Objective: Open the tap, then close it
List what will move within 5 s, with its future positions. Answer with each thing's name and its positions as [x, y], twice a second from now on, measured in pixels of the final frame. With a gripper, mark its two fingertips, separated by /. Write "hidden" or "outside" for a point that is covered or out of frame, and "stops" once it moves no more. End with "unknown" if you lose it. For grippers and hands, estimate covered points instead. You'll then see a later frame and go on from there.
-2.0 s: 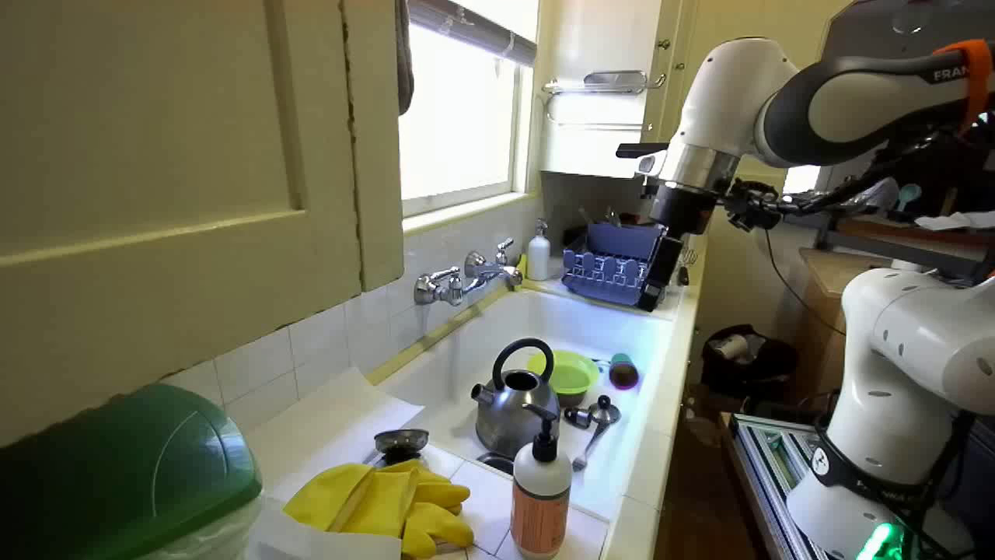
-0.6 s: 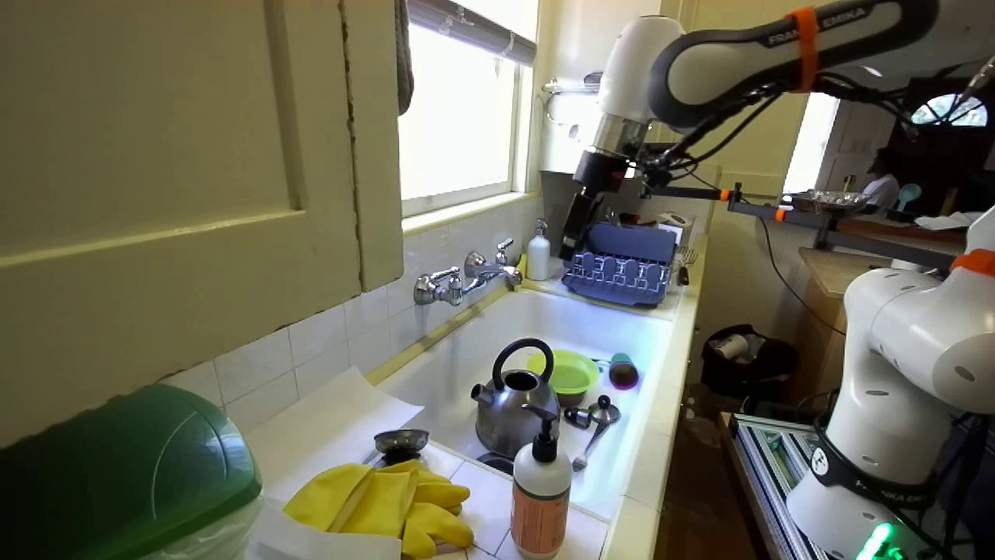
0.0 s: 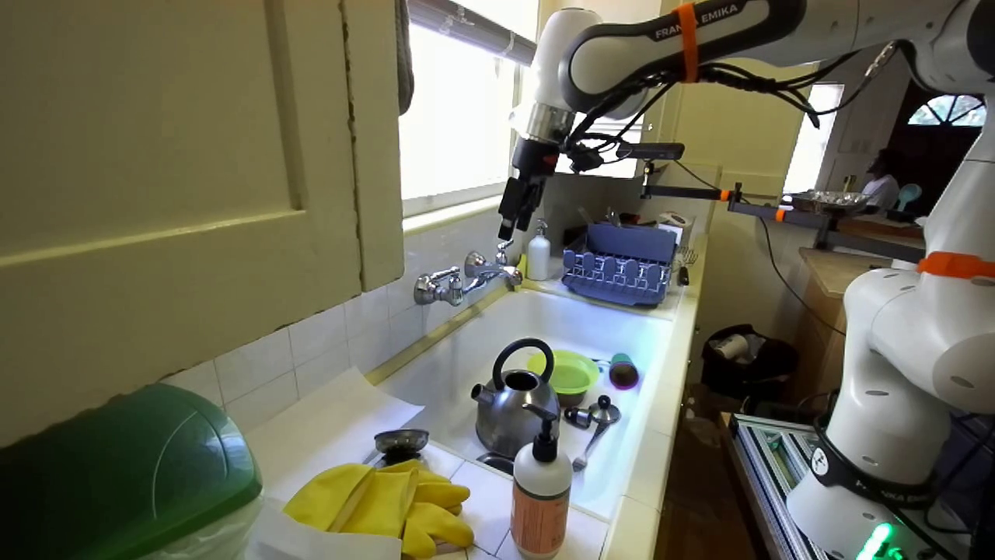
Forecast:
gripper: [520, 230]/[505, 240] [514, 228]/[499, 238] [478, 234]/[463, 245] [444, 248]/[438, 252] [432, 260]/[432, 260] [432, 268]/[431, 269] [433, 269]/[433, 269] [430, 272]/[430, 272] stops

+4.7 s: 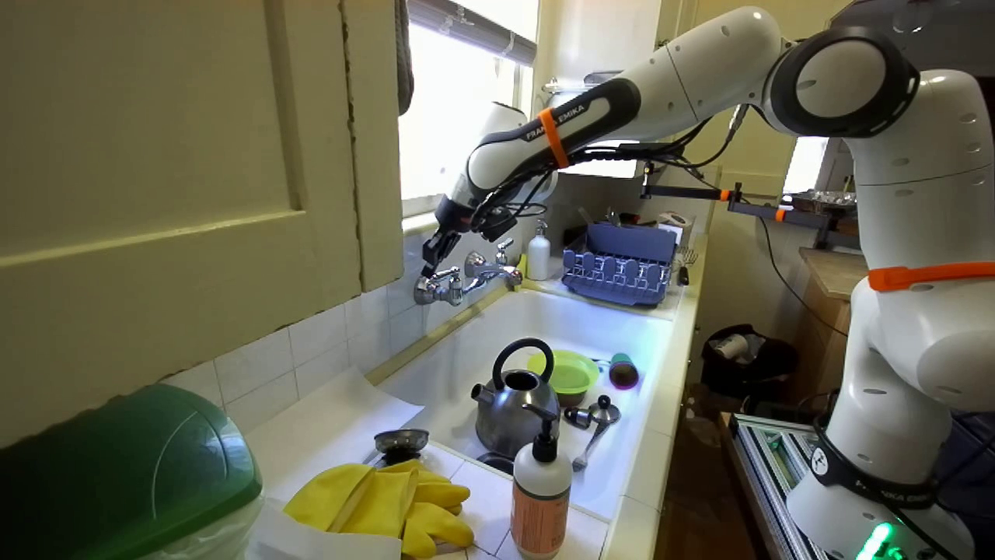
gripper: [427, 276]/[427, 277] [430, 276]/[430, 276] [434, 277]/[434, 277] [423, 271]/[423, 271] [432, 280]/[432, 280] [460, 278]/[460, 278] [467, 277]/[467, 277] [471, 279]/[471, 279] [494, 272]/[493, 276] [508, 201]/[496, 207] [500, 203]/[481, 211]

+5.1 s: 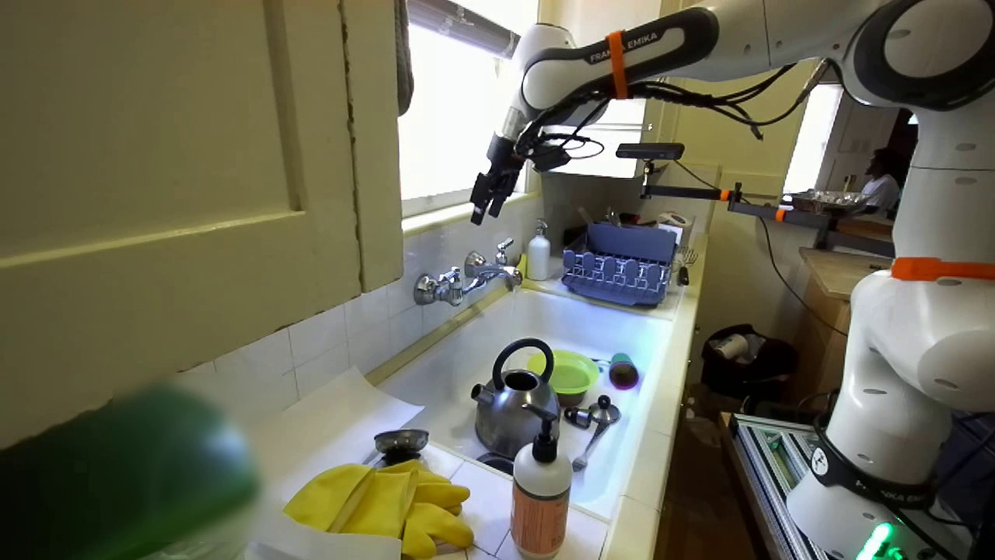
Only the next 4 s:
gripper: [493, 215]/[477, 222] [467, 260]/[463, 263] [457, 281]/[457, 281] [454, 283]/[453, 283] [448, 282]/[448, 282] [447, 283]/[447, 283] [471, 283]/[471, 283] [522, 254]/[518, 260] [560, 230]/[551, 240]

